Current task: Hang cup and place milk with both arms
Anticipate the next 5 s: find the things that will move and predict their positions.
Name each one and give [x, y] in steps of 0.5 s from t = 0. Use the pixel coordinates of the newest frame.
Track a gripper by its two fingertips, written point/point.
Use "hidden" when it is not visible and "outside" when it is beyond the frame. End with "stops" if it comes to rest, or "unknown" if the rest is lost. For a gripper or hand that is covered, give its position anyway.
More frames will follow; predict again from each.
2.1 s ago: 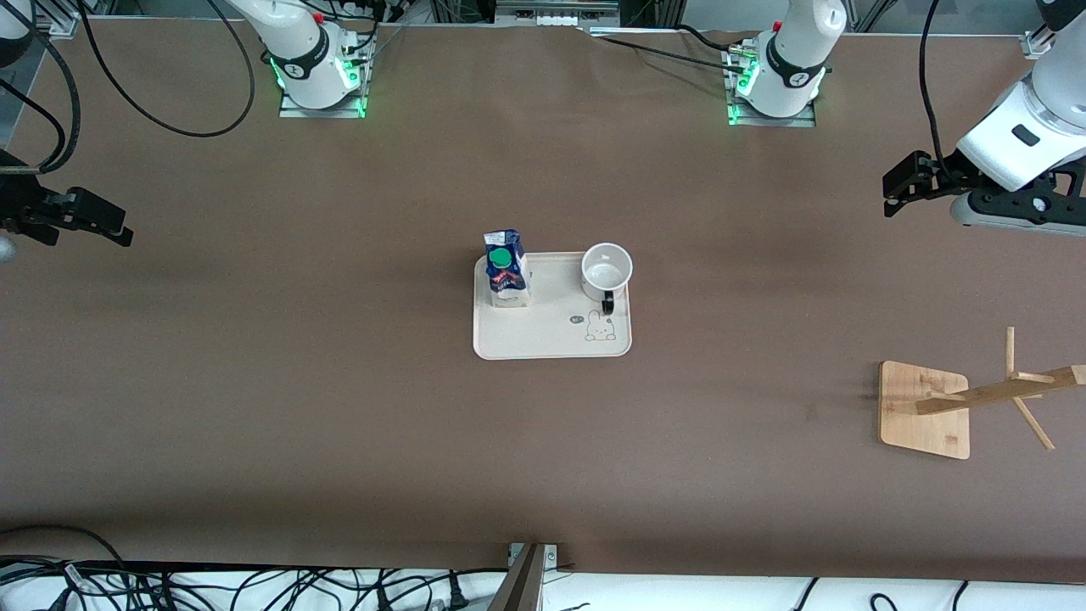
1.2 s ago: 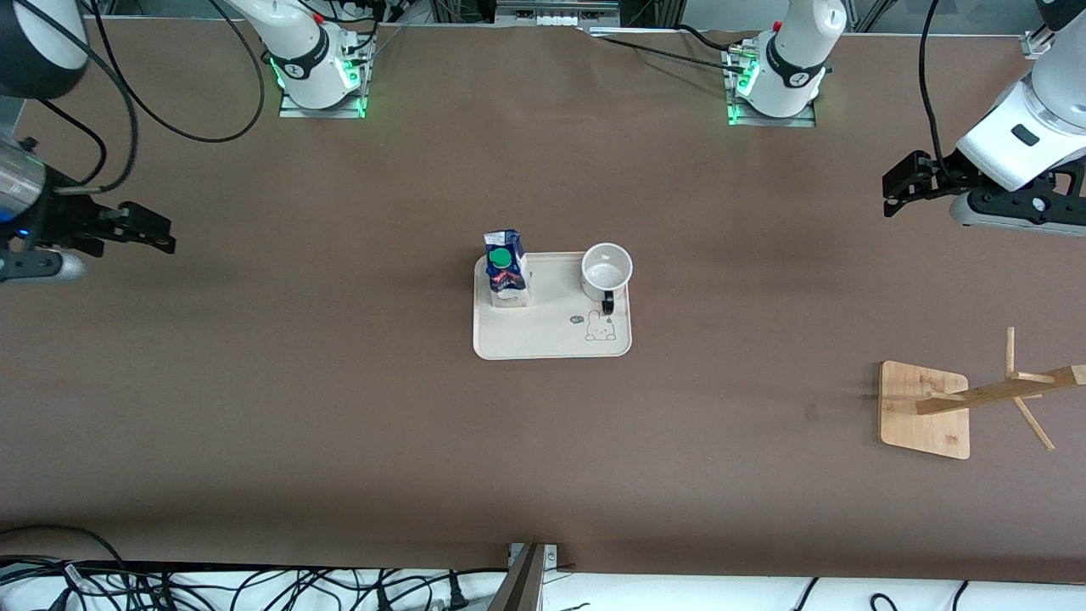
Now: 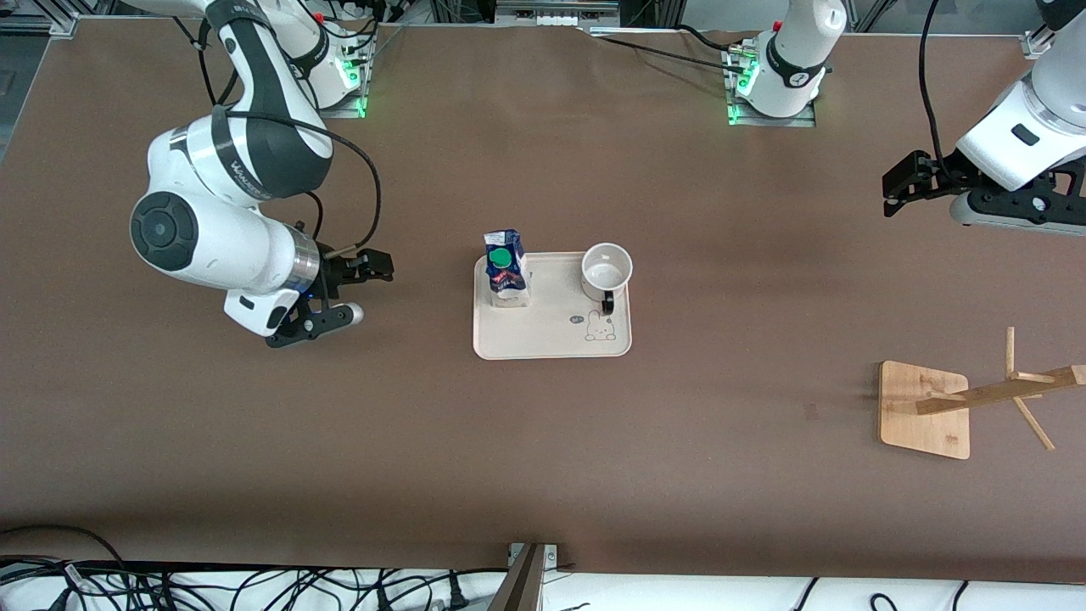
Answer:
blue and white milk carton: [506, 268] [506, 268] [506, 268] [506, 268] [506, 268] [506, 268] [506, 268] [506, 268] [481, 268] [418, 267] [354, 267]
robot's left gripper: [889, 211]/[961, 220] [889, 211]/[961, 220] [889, 211]/[961, 220] [889, 211]/[961, 220] [889, 211]/[961, 220] [889, 211]/[961, 220] [889, 211]/[961, 220] [889, 211]/[961, 220] [889, 211]/[961, 220] [884, 213]/[954, 221] [876, 230]/[944, 239]
robot's right gripper: [337, 292]/[387, 276] [392, 273]/[442, 271] [404, 255]/[454, 246] [446, 244]/[497, 237] [475, 255]/[524, 253] [477, 257]/[526, 255] [478, 259]/[526, 256] [492, 259]/[517, 257] [494, 258]/[517, 257] [476, 236]/[502, 233] [367, 234]/[396, 231]

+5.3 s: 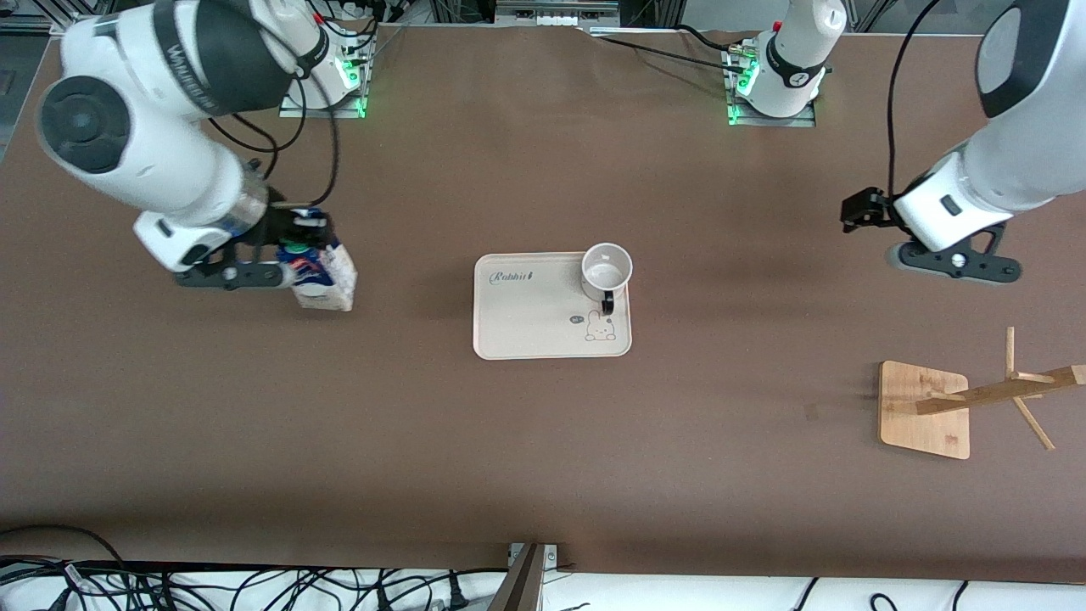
blue and white milk carton: [317, 266] [246, 270] [260, 291] [267, 295] [270, 293] stops
white smiley mug: [606, 273] [606, 273] [606, 273] [609, 274] [626, 277] [643, 281] [679, 288] [806, 319] [915, 334] [969, 340] [1002, 341]
robot's left gripper: [850, 227]/[915, 238] [716, 244]/[770, 260] [597, 267]/[647, 270] [556, 274]/[601, 269] [566, 276]/[591, 271] [578, 279]/[580, 278] [643, 291]/[646, 290] [777, 322]/[781, 322] [890, 334]/[895, 334] [960, 333]/[964, 333] [988, 331]/[992, 331]
robot's right gripper: [295, 243]/[324, 243] [214, 253]/[242, 257] [238, 280]/[264, 283] [244, 285]/[269, 284] [259, 282]/[283, 278] [241, 279]/[288, 271] [162, 239]/[217, 230] [75, 237]/[148, 227] [39, 280]/[117, 273] [13, 247]/[89, 240] [26, 241]/[100, 240]

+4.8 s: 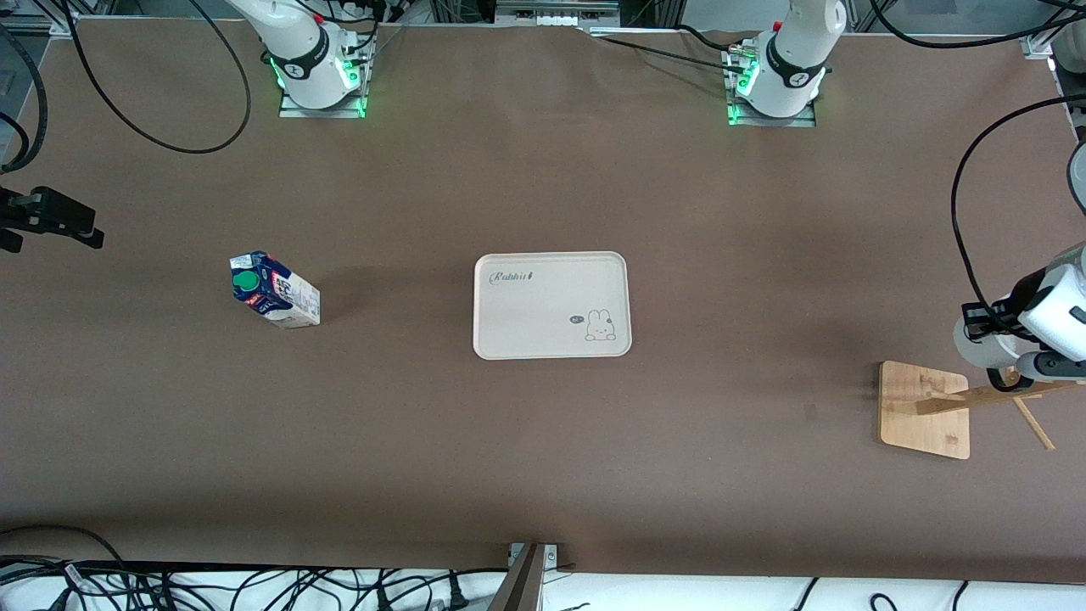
white smiley mug: [991, 343] [1012, 347] [1004, 408] [998, 389] [993, 383] [993, 390] [993, 386] stops
robot's left gripper: [973, 332]/[977, 332] [995, 330]/[1001, 330] [966, 328]/[1019, 332] [928, 311]/[997, 322] [923, 285]/[992, 293] [924, 250]/[997, 255] [914, 232]/[985, 236] stops
robot's right gripper: [23, 244]/[98, 242] [26, 241]/[100, 240] [33, 238]/[105, 237] [41, 237]/[112, 237] [51, 235]/[120, 242] [56, 236]/[125, 241] [55, 239]/[126, 238] [72, 240]/[144, 236] [69, 237]/[142, 234] stops

